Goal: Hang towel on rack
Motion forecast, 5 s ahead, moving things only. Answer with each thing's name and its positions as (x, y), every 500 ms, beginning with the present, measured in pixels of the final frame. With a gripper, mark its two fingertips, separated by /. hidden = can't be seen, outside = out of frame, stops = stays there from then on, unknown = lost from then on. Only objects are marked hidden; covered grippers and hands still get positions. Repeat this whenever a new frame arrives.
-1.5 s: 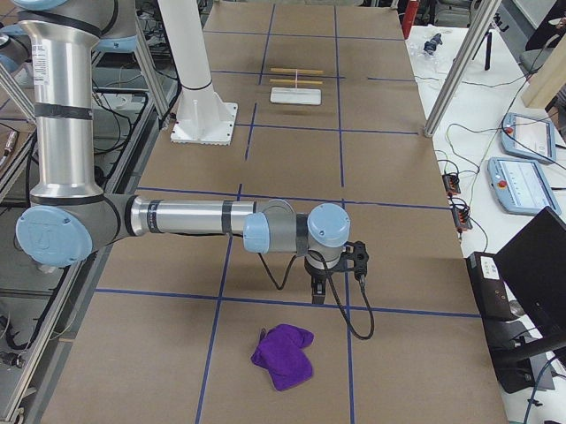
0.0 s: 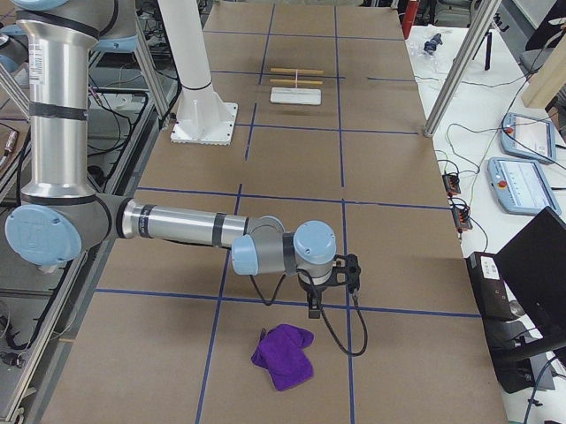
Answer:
purple towel: (284, 355) (284, 355) (284, 355) (284, 355) (289, 347) (295, 336) (337, 281) (360, 194) (354, 138) (330, 116) (309, 96)
robot's left gripper: outside outside outside outside outside outside outside (344, 4)/(342, 8) (343, 27)/(346, 25) (336, 51)/(341, 47) (328, 64)/(332, 60)
robot's right gripper: (299, 300)/(300, 332) (281, 324)/(280, 356) (271, 334)/(269, 366) (271, 337)/(270, 361) (276, 343)/(276, 346) (305, 310)/(305, 313) (344, 250)/(344, 253) (356, 172)/(356, 175) (341, 122)/(341, 125) (311, 105)/(311, 107) (301, 88)/(302, 90)

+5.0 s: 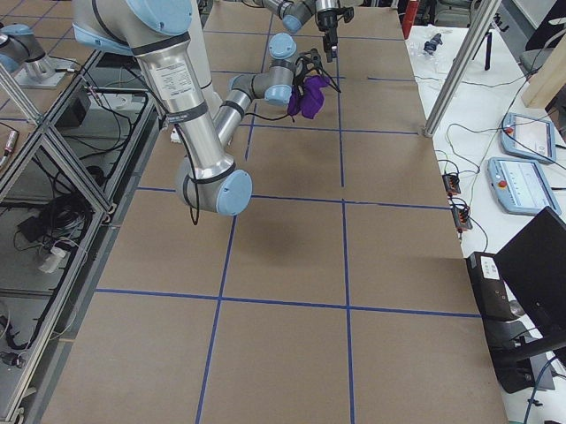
purple towel: (309, 96) (308, 92) (308, 88) (308, 87) (308, 87) (308, 87) (318, 86) (319, 84) (313, 79) (307, 75) (300, 70)
robot's left gripper: (328, 63)/(332, 59) (325, 72)/(329, 69) (322, 76)/(324, 73) (320, 76)/(321, 74) (319, 75)/(319, 75) (318, 73)/(319, 73) (319, 73)/(319, 73) (321, 66)/(321, 66) (328, 45)/(328, 45) (315, 54)/(316, 54) (301, 48)/(301, 48)
robot's right gripper: (301, 89)/(302, 90) (300, 83)/(301, 85) (300, 79)/(301, 81) (300, 79)/(300, 81) (300, 79)/(300, 80) (299, 77)/(300, 81) (296, 67)/(303, 86) (300, 72)/(305, 92) (316, 91)/(319, 110) (326, 107)/(330, 124) (325, 118)/(329, 134)

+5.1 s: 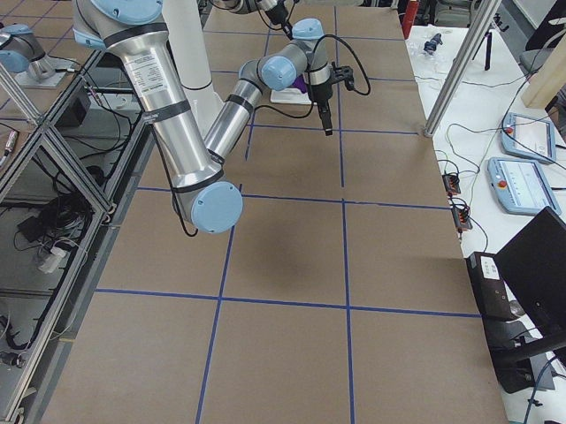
purple towel: (299, 69) (295, 57) (291, 49) (290, 48) (292, 61) (293, 69) stops
robot's left gripper: (298, 47)/(298, 47) (295, 36)/(295, 36) (297, 26)/(297, 26) (295, 27)/(295, 27) (293, 35)/(293, 36) (295, 44)/(295, 44) (299, 51)/(299, 52) (306, 35)/(305, 48) (326, 6)/(321, 23) outside/(341, 2) outside
robot's right gripper: (325, 118)/(329, 135) (325, 119)/(328, 135) (324, 118)/(327, 135) (323, 119)/(327, 135) (323, 119)/(326, 135) (323, 119)/(326, 135) (320, 126)/(323, 142) (319, 143)/(323, 160) (321, 183)/(329, 202) (321, 231)/(329, 258) (321, 262)/(327, 293)

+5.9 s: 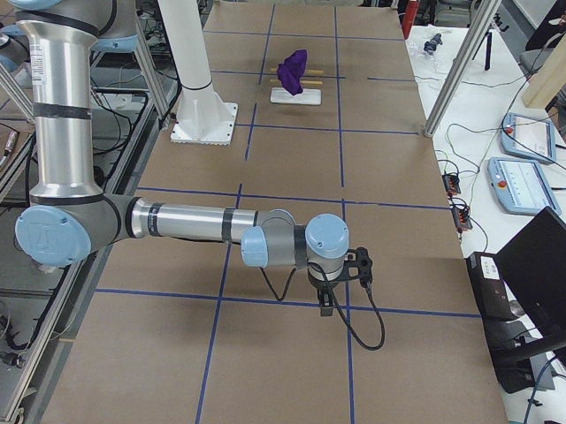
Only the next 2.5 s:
robot's right gripper: (320, 276)/(323, 308) (318, 278)/(321, 310) (317, 277)/(319, 309) (325, 265)/(324, 296) stops

